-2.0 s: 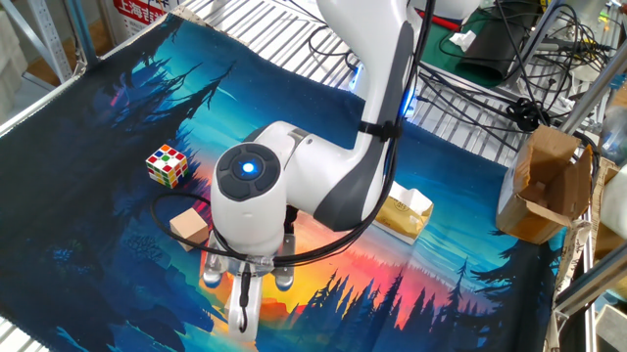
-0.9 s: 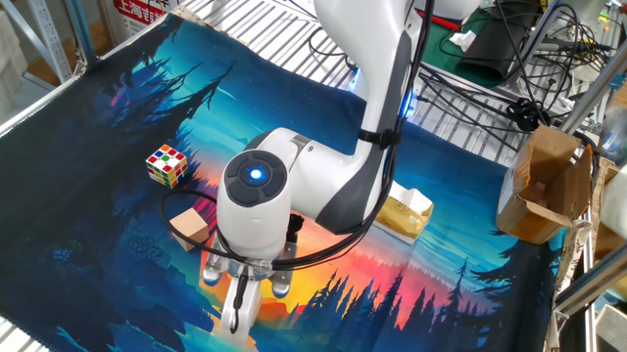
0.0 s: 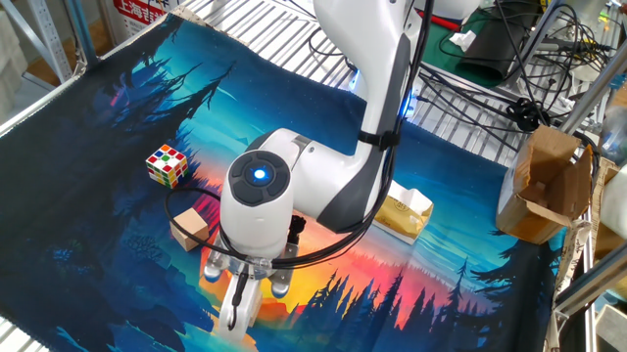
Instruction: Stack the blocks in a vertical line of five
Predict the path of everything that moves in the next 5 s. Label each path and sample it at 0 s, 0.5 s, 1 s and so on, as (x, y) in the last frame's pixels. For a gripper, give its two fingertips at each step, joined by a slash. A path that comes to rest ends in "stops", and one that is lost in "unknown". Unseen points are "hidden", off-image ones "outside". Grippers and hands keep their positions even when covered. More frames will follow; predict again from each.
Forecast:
wooden block: (242, 307) (242, 307) (242, 307) (242, 307) (242, 307) (242, 305) (244, 303) (246, 297) (250, 285) (251, 272) (251, 262)
gripper: (255, 280)/(242, 324) (255, 279)/(241, 322) (255, 279)/(241, 322) (255, 279)/(241, 322) (255, 279)/(241, 322) (255, 279)/(241, 322) (252, 287)/(244, 313) (253, 282)/(247, 305) (252, 272)/(252, 295) (251, 260)/(256, 282) (250, 249)/(260, 270)

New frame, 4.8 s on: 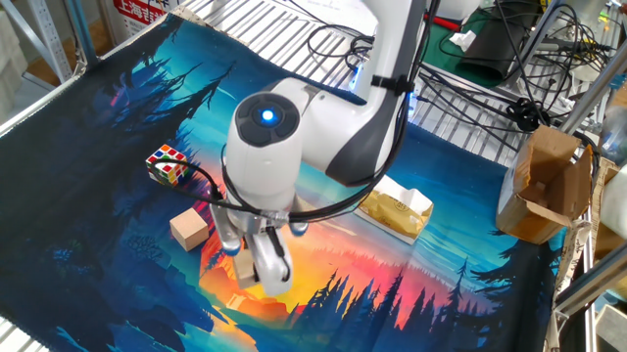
wooden block: (251, 267) (252, 255) (252, 243) (253, 233) (253, 222) (253, 209) (252, 198) (252, 198) (257, 182) (262, 168) (264, 158)
gripper: (250, 253)/(259, 274) (250, 243)/(262, 263) (249, 233)/(264, 251) (248, 217)/(266, 232) (248, 210)/(267, 224) (248, 203)/(268, 216) (247, 184)/(268, 196) (246, 183)/(267, 197) (250, 168)/(271, 181) (252, 156)/(274, 168) (260, 146)/(281, 158)

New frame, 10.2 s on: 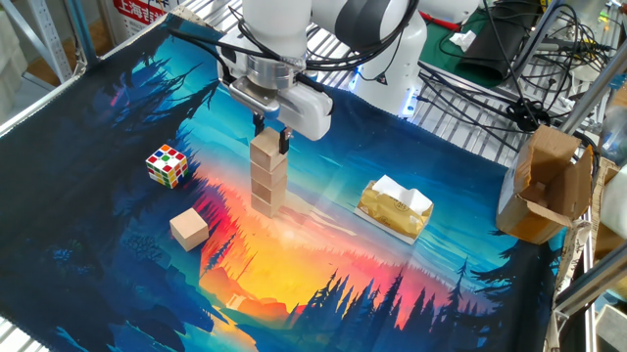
gripper: (263, 139)/(281, 150) (263, 139)/(281, 150) (263, 139)/(281, 151) (263, 139)/(281, 151) (263, 139)/(281, 151) (253, 133)/(288, 157) (240, 137)/(274, 164) (232, 138)/(264, 168) (215, 147)/(247, 178) (203, 158)/(235, 189) (197, 168)/(229, 199)

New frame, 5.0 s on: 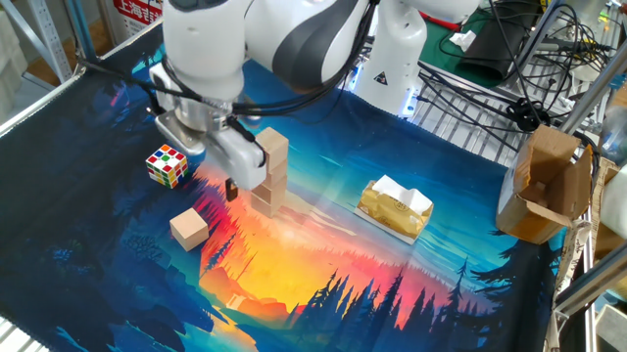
gripper: (198, 166)/(230, 197) (193, 174)/(225, 205) (186, 180)/(217, 210) (186, 180)/(216, 210) (187, 180)/(216, 211) (188, 179)/(215, 211) (189, 179)/(215, 211) (186, 183)/(213, 213) (182, 189)/(210, 217) (177, 192)/(206, 220) (177, 196)/(205, 223)

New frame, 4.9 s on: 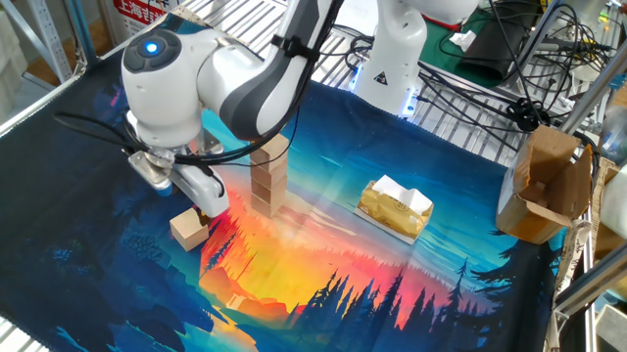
wooden block: (189, 229) (189, 229) (189, 229) (189, 229) (189, 229) (189, 229) (188, 229) (189, 228) (191, 224) (194, 219) (198, 213)
gripper: (177, 195)/(205, 223) (178, 202)/(205, 229) (177, 210)/(204, 237) (176, 213)/(203, 240) (177, 214)/(204, 241) (177, 214)/(204, 241) (177, 214)/(204, 241) (177, 214)/(204, 241) (185, 218)/(199, 233) (190, 209)/(205, 224) (191, 203)/(206, 219)

